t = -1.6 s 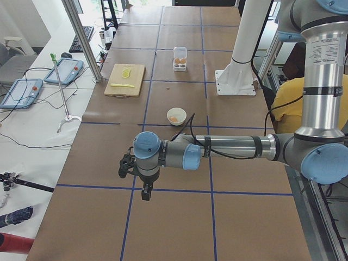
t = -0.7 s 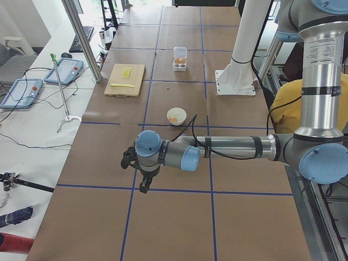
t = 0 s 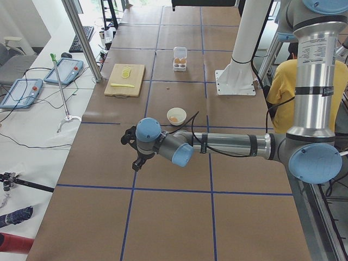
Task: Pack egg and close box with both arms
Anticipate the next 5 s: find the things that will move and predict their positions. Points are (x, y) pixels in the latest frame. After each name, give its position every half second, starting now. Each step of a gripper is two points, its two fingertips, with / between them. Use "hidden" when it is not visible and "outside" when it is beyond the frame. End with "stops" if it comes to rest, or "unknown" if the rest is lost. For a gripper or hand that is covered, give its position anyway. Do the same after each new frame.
robot's left gripper: (139, 166)/(151, 152) (126, 140)/(140, 128) (145, 115)/(157, 103) (157, 110)/(164, 98) (164, 113)/(169, 104) (172, 114)/(176, 107) (173, 117)/(178, 110) (173, 119)/(177, 112) stops
robot's right gripper: (174, 12)/(173, 7) (168, 11)/(167, 6) stops

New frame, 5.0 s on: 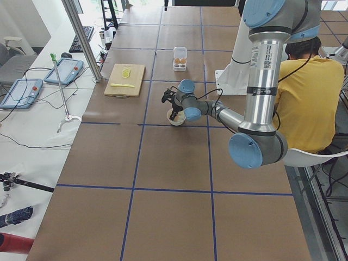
brown egg: (172, 118) (172, 118) (172, 116) (171, 111) (171, 99) (172, 81) (173, 64) (175, 59) (177, 58) (179, 58) (180, 60)
robot's left gripper: (172, 120)/(175, 113) (172, 120)/(175, 114) (172, 119)/(175, 114) (171, 117)/(175, 112) (165, 95)/(169, 91) (159, 71)/(164, 67) (169, 63)/(174, 60) (174, 60)/(179, 58) (177, 59)/(182, 58) stops

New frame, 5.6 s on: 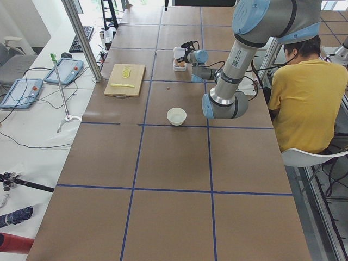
robot's left gripper: (178, 60)/(184, 58) (177, 60)/(184, 58) (177, 59)/(184, 54) (170, 62)/(178, 53) (153, 73)/(163, 67) (134, 106)/(145, 98) (129, 157)/(138, 143) (146, 191)/(152, 172) (149, 192)/(154, 172) (147, 190)/(153, 170) (146, 188)/(152, 168)
robot's right gripper: (166, 12)/(166, 7) (166, 12)/(166, 7) (166, 12)/(166, 7) (166, 12)/(166, 7) (166, 12)/(166, 7) (166, 12)/(166, 7) (167, 12)/(166, 8) (167, 12)/(167, 8) (170, 23)/(171, 19) (176, 41)/(177, 37) (178, 51)/(179, 48)

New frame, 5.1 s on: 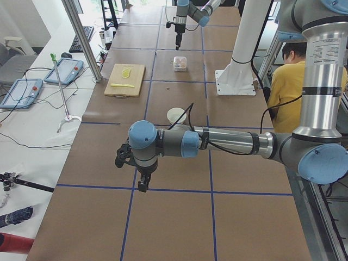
robot's right gripper: (177, 51)/(179, 48) (172, 46)/(174, 41) (167, 30)/(166, 24) (171, 14)/(170, 9) (177, 7)/(178, 2) (180, 5)/outside (179, 4)/outside stops

